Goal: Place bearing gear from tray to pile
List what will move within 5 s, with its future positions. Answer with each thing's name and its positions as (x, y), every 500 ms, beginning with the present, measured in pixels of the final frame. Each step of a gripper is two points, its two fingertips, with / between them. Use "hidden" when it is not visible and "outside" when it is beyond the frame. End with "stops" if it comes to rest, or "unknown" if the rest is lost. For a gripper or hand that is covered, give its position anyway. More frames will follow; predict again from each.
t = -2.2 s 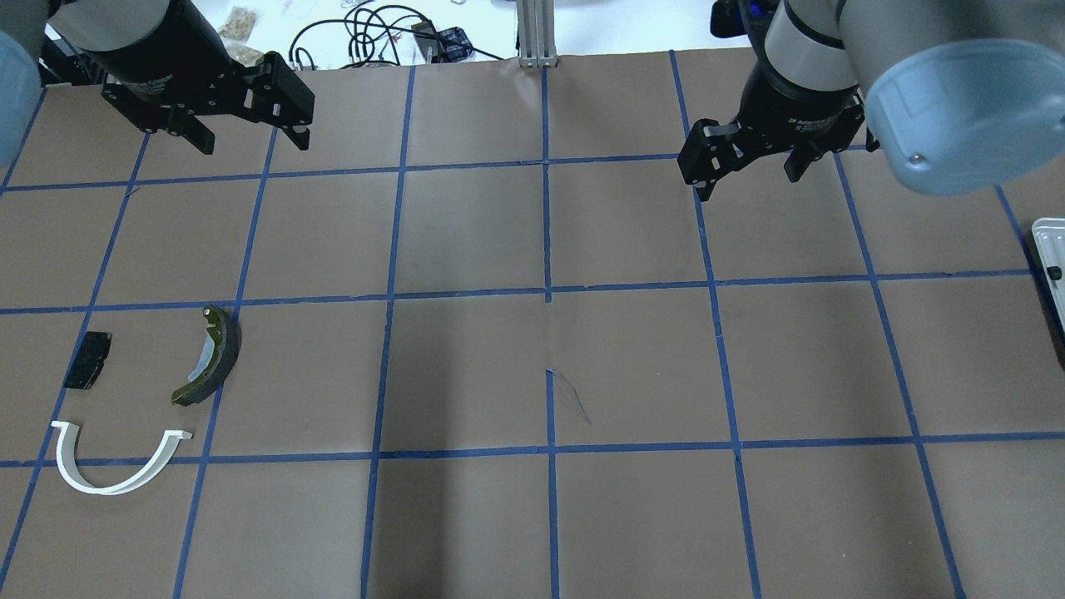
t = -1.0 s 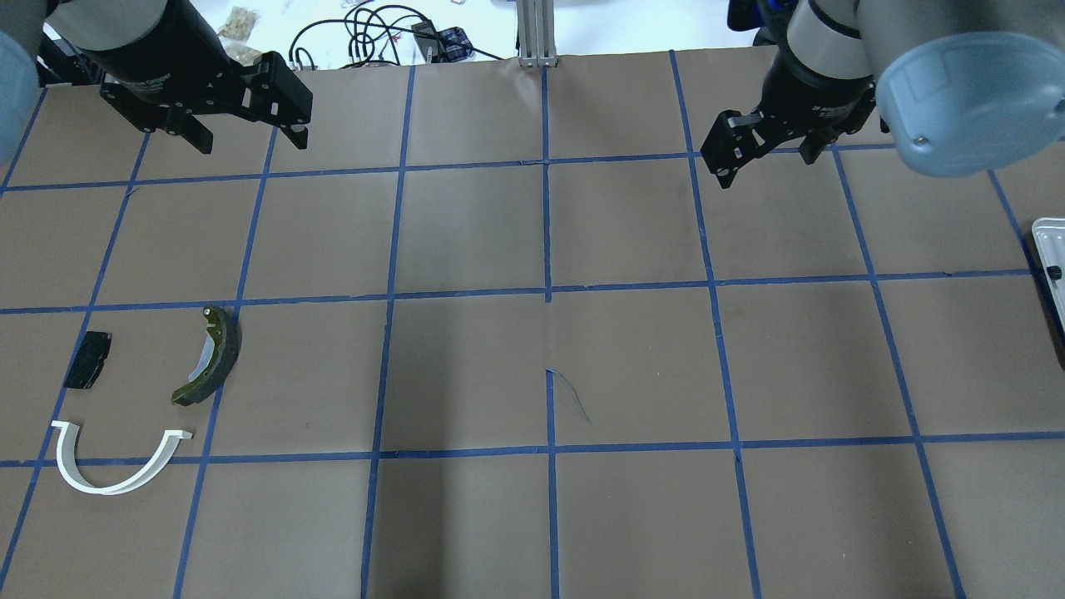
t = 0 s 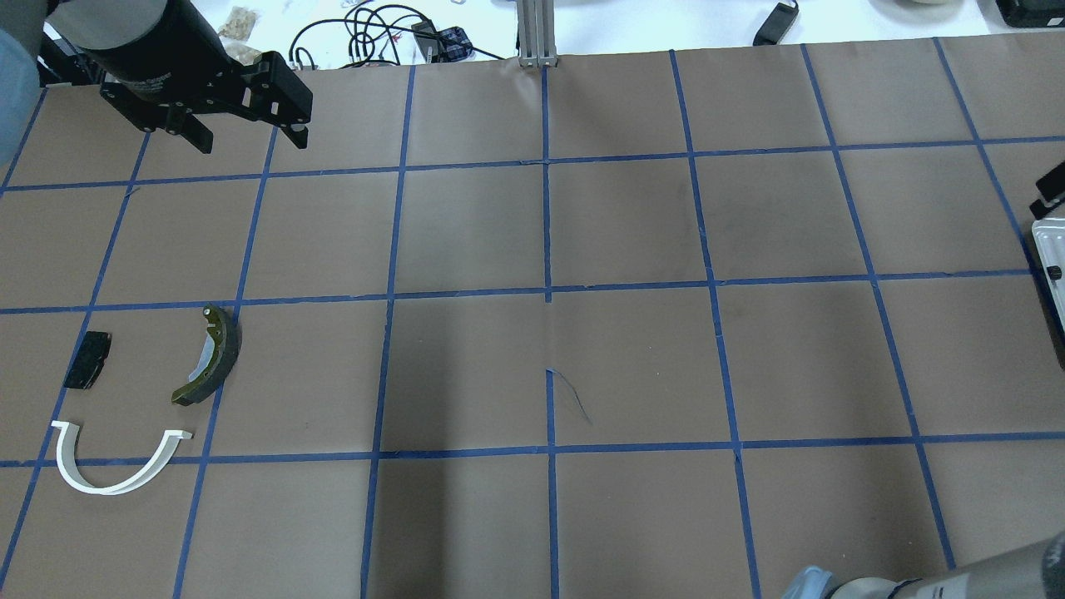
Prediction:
small black bearing gear: hidden hidden hidden hidden hidden hidden hidden hidden (984, 207) (792, 216) (618, 278)
robot's right gripper: (1046, 205)/outside outside outside outside outside outside outside outside (929, 198)/(947, 194) (735, 235)/(752, 232) (576, 301)/(593, 301)

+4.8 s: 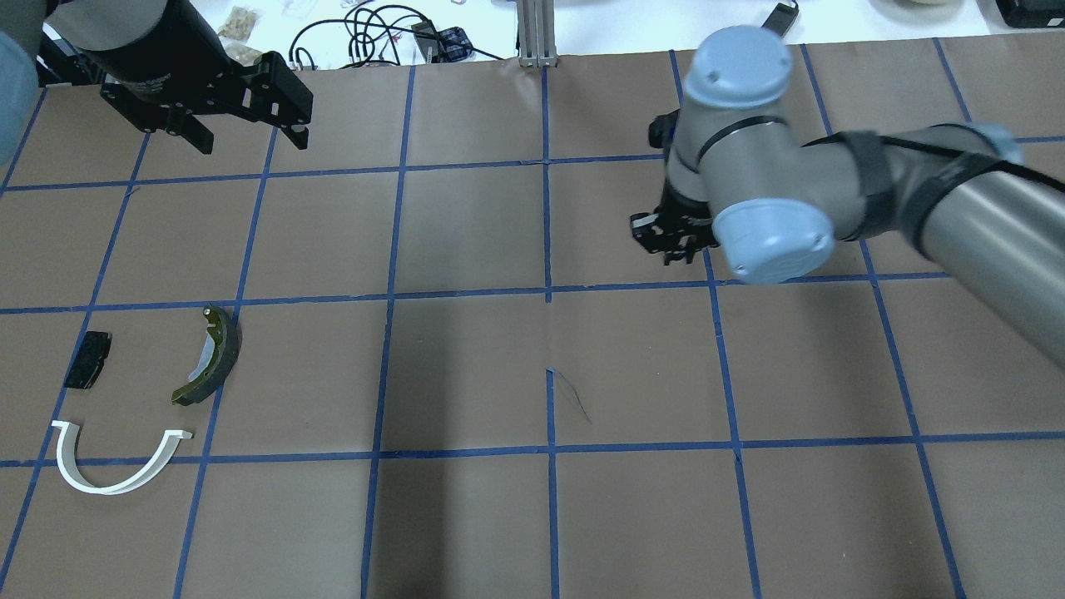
small black bearing gear: (667, 260) (569, 300) (521, 338) (521, 338) (521, 338) (521, 338) (521, 338) (521, 338) (521, 338) (499, 319) (417, 289)
robot's left gripper: (216, 146)/(302, 142) (216, 146)/(303, 142) (218, 148)/(304, 144) (260, 185)/(342, 180) (407, 296)/(475, 292) (470, 341)/(528, 338) (488, 337)/(545, 332) (491, 336)/(542, 334) (510, 337)/(525, 336) (501, 318)/(517, 317) (416, 283)/(432, 281)
robot's right gripper: (644, 272)/(661, 271) (538, 329)/(553, 329) (523, 329)/(551, 330) (588, 244)/(652, 236) (769, 192)/(833, 169) (958, 215)/(1012, 180) (1059, 266)/outside outside outside outside/(1060, 227) outside/(1062, 235)

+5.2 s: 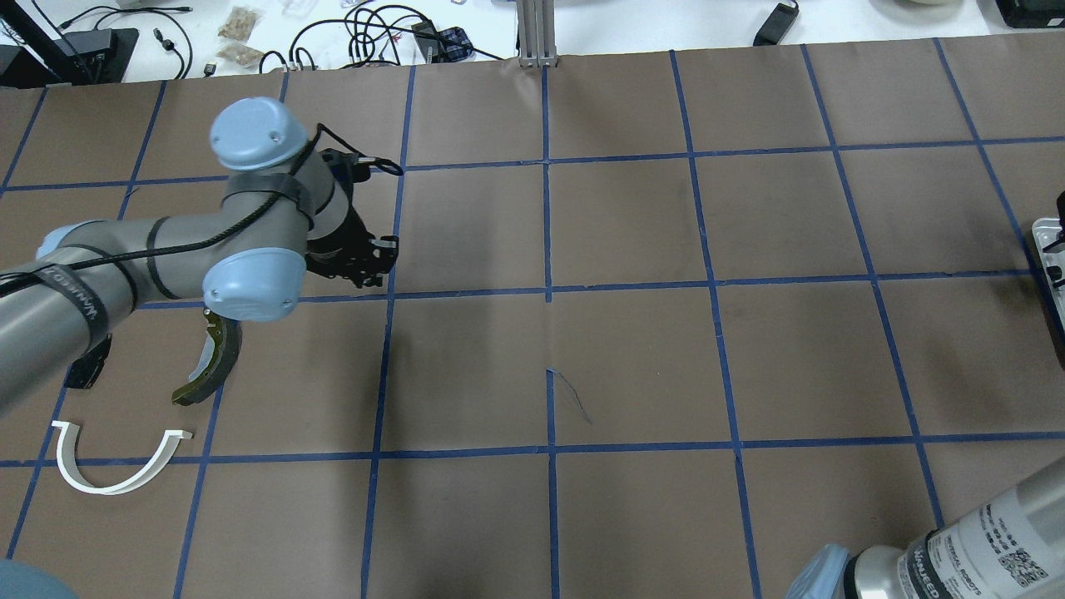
small black bearing gear: (369, 281) (235, 301) (204, 319) (182, 338) (165, 353) (165, 353) (165, 353) (165, 353) (165, 353) hidden hidden
small black bearing gear: (1053, 273) (1053, 273) (1000, 268) (942, 262) (860, 263) (679, 295) (548, 336) hidden (526, 339) stops
robot's left gripper: (364, 281)/(380, 279) (223, 299)/(238, 298) (144, 330)/(158, 331) (135, 342)/(158, 344) (112, 304)/(167, 311) (151, 243)/(221, 239) (239, 209)/(322, 203) (256, 215)/(341, 209) (265, 219)/(349, 214) (385, 262)/(459, 259) (484, 321)/(546, 319)
robot's right gripper: outside/(1063, 242) outside/(1063, 249) outside (1047, 249)/(1050, 236) (873, 261)/(884, 251) (691, 293)/(706, 287) (553, 346)/(569, 343) (519, 352)/(536, 349) (566, 277)/(625, 270) (678, 233)/(746, 221) (708, 189)/(787, 177)

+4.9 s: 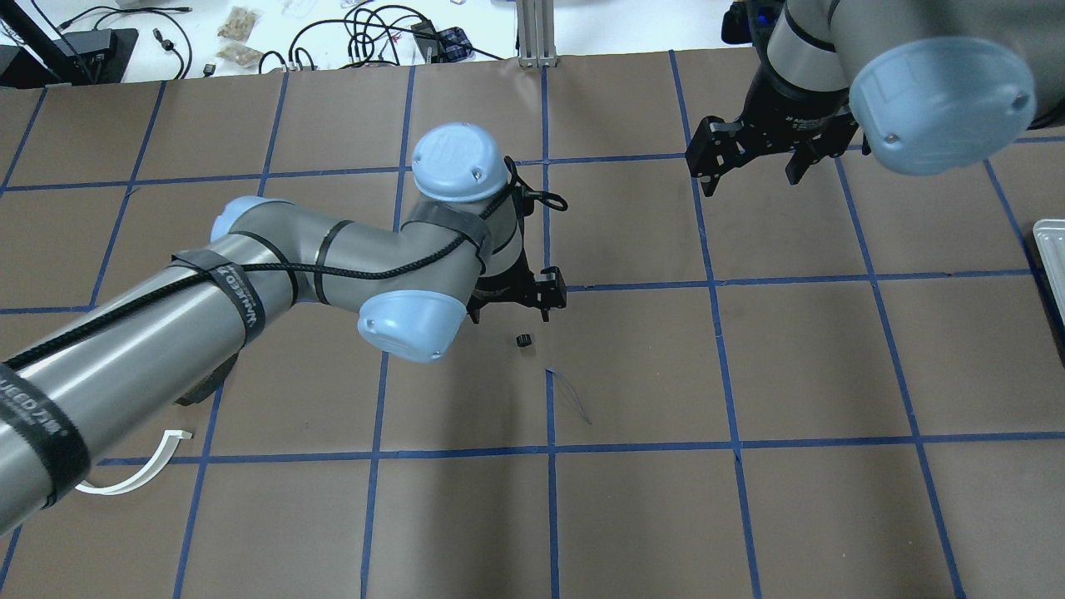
small black bearing gear: (524, 339) (524, 339) (524, 339) (524, 339) (506, 328) (425, 327) (291, 339) (148, 343) (121, 339) (123, 345) (121, 361)
robot's left gripper: (477, 313)/(540, 311) (492, 337)/(552, 331) (498, 340)/(553, 332) (512, 342)/(537, 339) (511, 331)/(527, 329) (424, 330)/(442, 328) (268, 341)/(286, 341) (132, 344)/(147, 348) (108, 331)/(121, 336) (114, 342)/(127, 347) (105, 337)/(136, 348)
robot's right gripper: (710, 193)/(787, 180) (707, 185)/(791, 174) (733, 174)/(820, 163) (761, 171)/(851, 162) (761, 177)/(852, 172) (748, 182)/(840, 182) stops

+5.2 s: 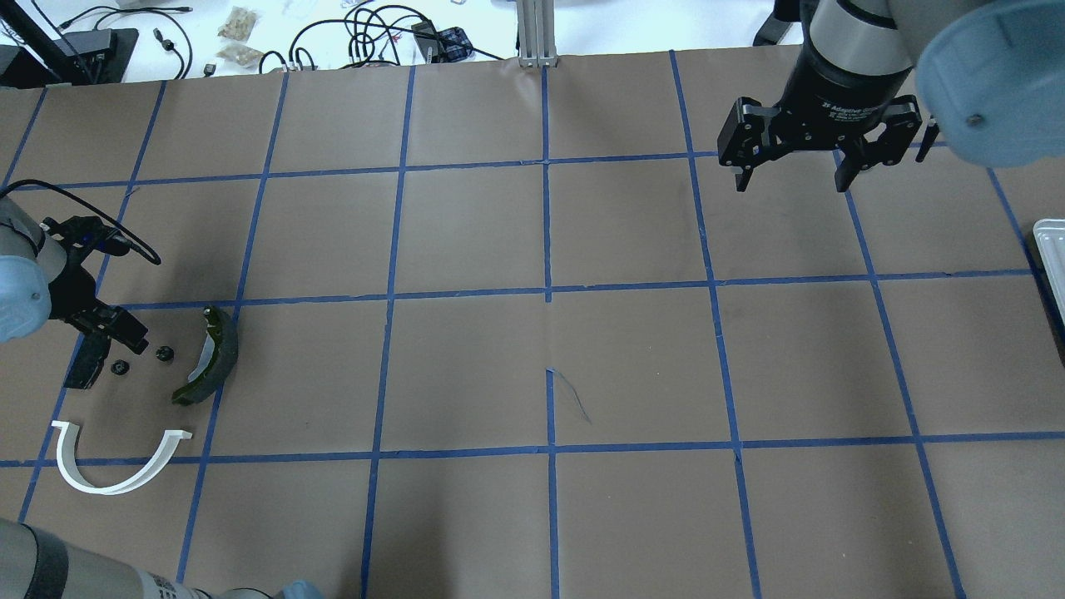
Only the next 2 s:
robot's left gripper: (95, 331)/(140, 347) (85, 295)/(141, 309) (128, 208)/(207, 207) (223, 185)/(306, 180) (267, 171)/(351, 163)

